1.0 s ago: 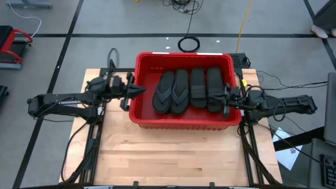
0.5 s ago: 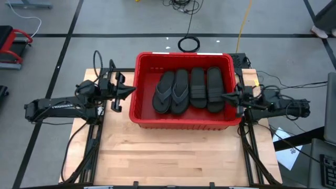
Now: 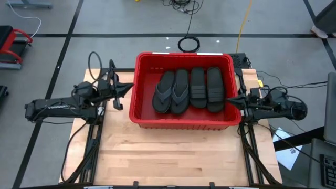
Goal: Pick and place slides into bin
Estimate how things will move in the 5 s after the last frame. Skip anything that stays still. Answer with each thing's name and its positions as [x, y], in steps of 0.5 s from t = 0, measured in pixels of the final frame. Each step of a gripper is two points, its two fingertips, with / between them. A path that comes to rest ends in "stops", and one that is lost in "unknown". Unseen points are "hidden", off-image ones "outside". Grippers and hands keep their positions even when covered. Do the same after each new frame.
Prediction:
robot's left gripper: [133, 84]/[133, 84] [134, 93]/[134, 93] [132, 95]/[132, 95] [134, 97]/[134, 97] stops

